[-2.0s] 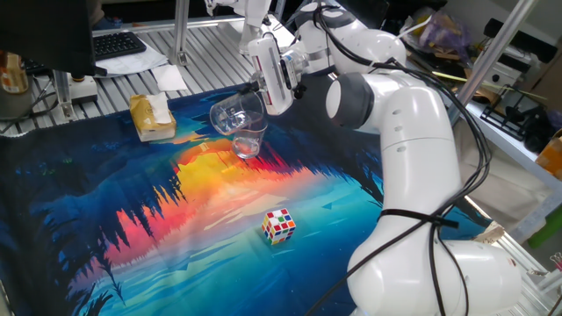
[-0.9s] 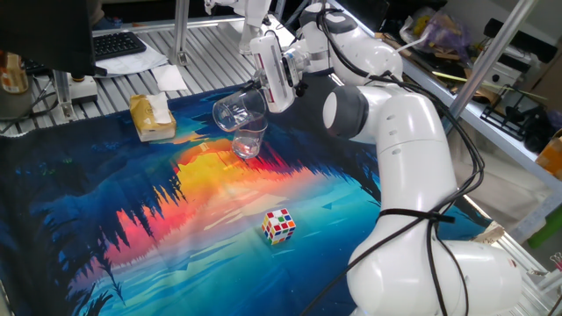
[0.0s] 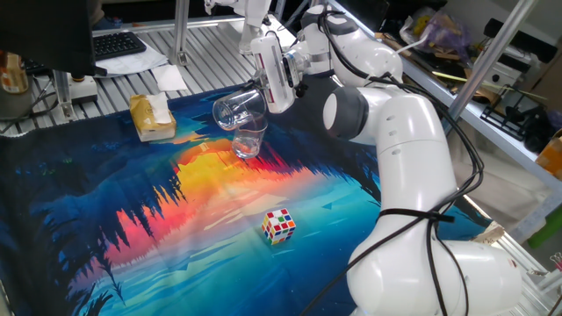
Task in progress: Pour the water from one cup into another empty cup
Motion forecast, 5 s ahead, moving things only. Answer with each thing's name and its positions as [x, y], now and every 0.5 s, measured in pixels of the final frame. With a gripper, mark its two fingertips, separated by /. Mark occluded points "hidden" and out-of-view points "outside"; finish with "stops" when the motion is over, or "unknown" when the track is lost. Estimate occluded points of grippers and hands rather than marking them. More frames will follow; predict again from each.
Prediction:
gripper: [242, 92]/[242, 91] [242, 93]/[242, 92] [243, 91]/[242, 90] [243, 91]/[242, 90] [243, 91]/[242, 90] [243, 92]/[242, 91] [242, 94]/[242, 93] [242, 93]/[241, 92] [240, 93]/[240, 92] [236, 90]/[235, 89] [229, 88]/[228, 87]

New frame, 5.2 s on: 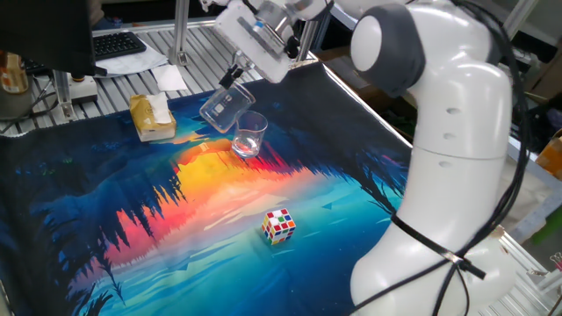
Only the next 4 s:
clear glass beaker: [227, 107] [219, 111] [214, 117] [211, 123] [210, 134] [208, 144] [207, 153] [206, 157] [206, 158]
gripper: [222, 88]/[222, 88] [214, 92]/[213, 92] [203, 102]/[202, 102] [199, 115]/[198, 115] [197, 127]/[196, 127] [195, 136]/[194, 136] [193, 146]/[193, 146] [193, 149]/[192, 149] [193, 151]/[192, 151]

